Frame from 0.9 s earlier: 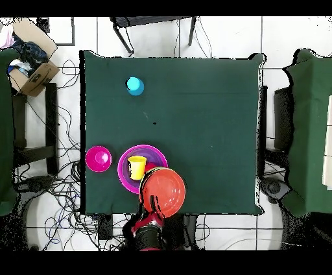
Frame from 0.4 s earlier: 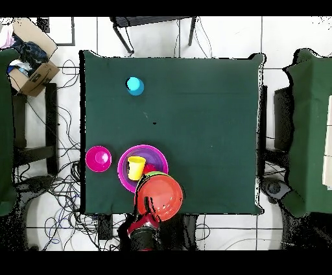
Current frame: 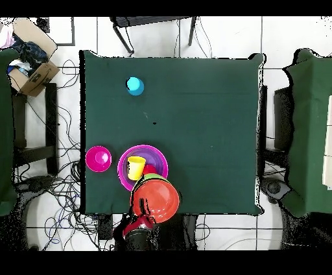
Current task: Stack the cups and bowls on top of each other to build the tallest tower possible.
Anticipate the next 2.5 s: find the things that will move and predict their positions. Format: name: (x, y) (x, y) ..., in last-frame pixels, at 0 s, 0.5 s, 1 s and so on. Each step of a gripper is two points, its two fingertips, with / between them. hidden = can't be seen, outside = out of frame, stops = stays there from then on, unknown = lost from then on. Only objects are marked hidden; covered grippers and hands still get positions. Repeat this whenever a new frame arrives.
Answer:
orange bowl: (156, 201) (158, 200) (157, 200) (153, 201) (137, 201) (132, 200)
green bowl: (151, 192) (152, 191) (152, 191) (150, 192) (142, 192) (140, 191)
gripper: (132, 207)/(140, 201) (131, 207)/(139, 201) (136, 200)/(145, 195) (134, 192)/(144, 188) (127, 184)/(135, 179) (130, 176)/(141, 173)

